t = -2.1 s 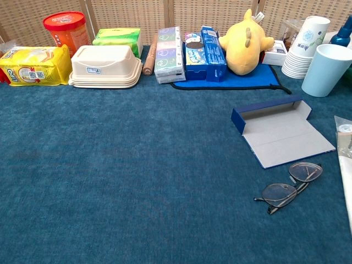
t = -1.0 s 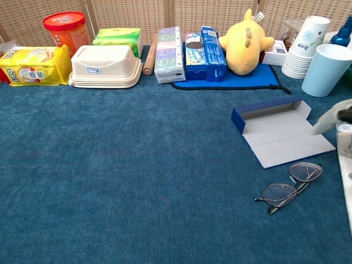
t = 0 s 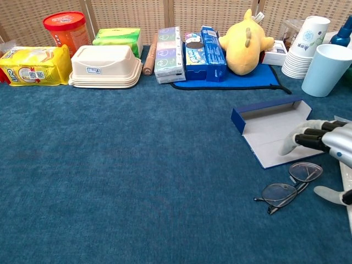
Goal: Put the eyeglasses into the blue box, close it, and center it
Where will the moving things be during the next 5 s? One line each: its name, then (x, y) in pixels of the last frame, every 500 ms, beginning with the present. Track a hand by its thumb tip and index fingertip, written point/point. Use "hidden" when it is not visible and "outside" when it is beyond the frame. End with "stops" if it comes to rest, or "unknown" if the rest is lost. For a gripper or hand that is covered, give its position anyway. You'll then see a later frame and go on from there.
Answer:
eyeglasses: (289, 187) (288, 185) (287, 185) (284, 184) (281, 180) (279, 177) (276, 157) (273, 124) (276, 121) (280, 127) (287, 125)
five-fingered robot hand: (315, 189)/(281, 153) (304, 182)/(276, 152) (301, 177)/(281, 157) (293, 173)/(287, 168) (288, 170)/(288, 166) (286, 168)/(291, 163) (286, 151)/(291, 146) (282, 118)/(288, 113) (286, 116)/(288, 110) (291, 121)/(284, 110) (300, 120)/(280, 96)

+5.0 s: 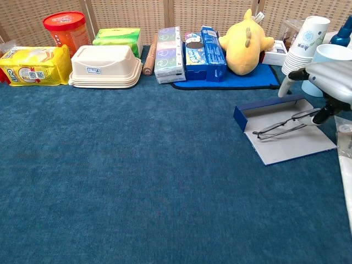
eyeglasses: (287, 124) (290, 130) (291, 137) (291, 139) (289, 137) (281, 129) (278, 122) (277, 117) stops
five-fingered robot hand: (299, 120)/(281, 96) (305, 128)/(275, 94) (308, 143)/(270, 98) (303, 149)/(261, 97) (289, 139)/(249, 87) (278, 129)/(241, 80) (275, 122)/(240, 74) (276, 116)/(243, 69) (282, 109)/(244, 64) (274, 96)/(248, 76) (266, 88)/(255, 87)

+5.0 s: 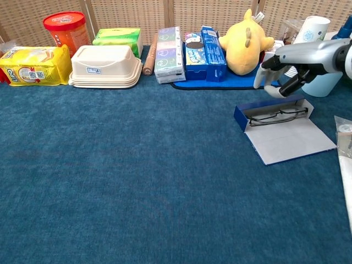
eyeglasses: (277, 117) (282, 121) (285, 133) (284, 141) (283, 142) (283, 142) (261, 161) (251, 169) (251, 169) (268, 176) (268, 176)
blue glasses box: (283, 129) (285, 135) (288, 147) (289, 154) (289, 156) (289, 156) (273, 175) (263, 184) (263, 184) (278, 197) (278, 197)
five-fingered robot hand: (265, 88)/(256, 87) (274, 103)/(267, 103) (273, 117)/(266, 113) (278, 120)/(271, 110) (296, 116)/(289, 106) (319, 127)/(312, 118) (297, 141)/(290, 130) (276, 133)/(267, 119) (249, 143)/(240, 130) (266, 150)/(260, 136) (270, 142)/(263, 127)

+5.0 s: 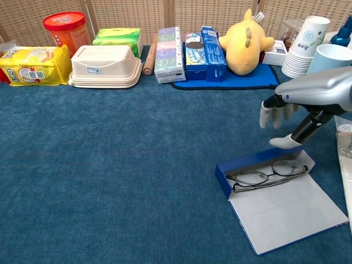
eyeglasses: (268, 176) (268, 176) (266, 187) (261, 192) (257, 201) (255, 212) (253, 214) (253, 222) stops
blue glasses box: (278, 197) (278, 197) (275, 209) (271, 215) (262, 225) (252, 234) (252, 236) (254, 243) stops
five-fingered robot hand: (270, 142)/(263, 127) (291, 157)/(283, 140) (299, 178)/(289, 156) (300, 185)/(288, 161) (297, 200)/(284, 172) (286, 207)/(270, 179) (257, 217)/(245, 185) (256, 220)/(242, 187) (270, 203)/(244, 162) (315, 194)/(270, 139) (351, 214)/(305, 149)

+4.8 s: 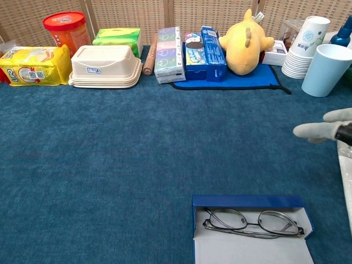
eyeglasses: (254, 224) (254, 224) (254, 224) (254, 224) (254, 224) (254, 224) (250, 221) (241, 213) (237, 206) stops
blue glasses box: (255, 245) (255, 245) (255, 245) (255, 245) (255, 245) (255, 245) (251, 240) (241, 229) (238, 214) (238, 215) (237, 217)
five-fingered robot hand: (351, 195)/(294, 131) (351, 242)/(320, 175) (351, 263)/(306, 210) (343, 263)/(291, 224) (335, 263)/(284, 231) (316, 263)/(266, 232) (294, 263)/(243, 223) (283, 263)/(234, 205) (287, 253)/(240, 172) (281, 253)/(252, 214) (276, 256)/(265, 243)

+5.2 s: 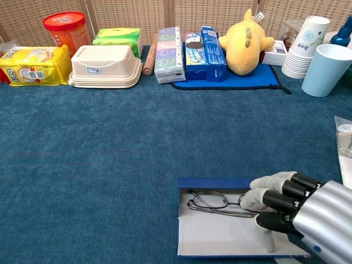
eyeglasses: (234, 205) (224, 199) (217, 195) hidden hidden hidden hidden hidden hidden hidden hidden
blue glasses box: (237, 218) (227, 207) (215, 194) (210, 191) (210, 189) (210, 189) (210, 189) (209, 189) (209, 187) (215, 174) (226, 131)
five-fingered robot hand: (274, 257)/(271, 251) (267, 237)/(264, 229) (250, 207)/(238, 193) (234, 187)/(206, 161) (227, 175)/(194, 141) (233, 192)/(186, 142) (237, 212)/(179, 153) (229, 213)/(174, 160) (221, 204)/(175, 160) (220, 187)/(189, 156) (230, 141)/(204, 114)

